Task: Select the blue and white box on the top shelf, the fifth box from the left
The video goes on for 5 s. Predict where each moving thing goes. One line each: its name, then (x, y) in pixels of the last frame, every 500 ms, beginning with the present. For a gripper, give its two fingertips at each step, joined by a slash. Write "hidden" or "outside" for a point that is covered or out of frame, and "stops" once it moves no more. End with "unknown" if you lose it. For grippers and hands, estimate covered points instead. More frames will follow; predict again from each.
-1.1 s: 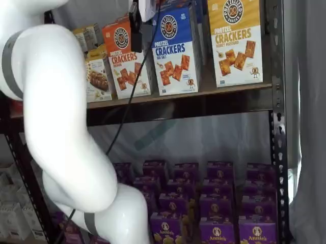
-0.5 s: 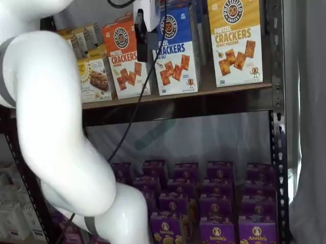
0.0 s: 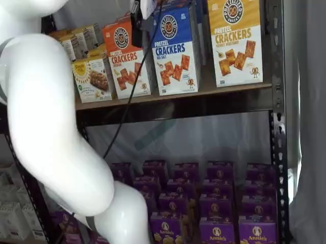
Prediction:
robot gripper: (137, 47)/(147, 35) (133, 33)/(144, 25) (134, 30)/(145, 23) (141, 28)/(150, 21) (149, 25)/(157, 19) (156, 24)/(164, 18) (161, 29)/(169, 21) (164, 33)/(170, 24) (165, 37)/(171, 28) (165, 37)/(170, 29) (165, 38)/(170, 30)

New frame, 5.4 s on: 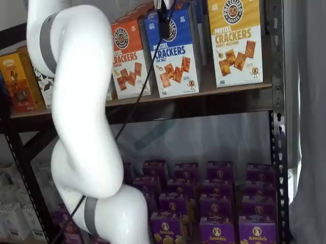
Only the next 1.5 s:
blue and white cracker box: (174, 51) (169, 52) (160, 55) (151, 67)
robot gripper: (165, 38)/(169, 32) (160, 37)/(166, 31) (151, 40)/(156, 33) (141, 51)/(147, 44)

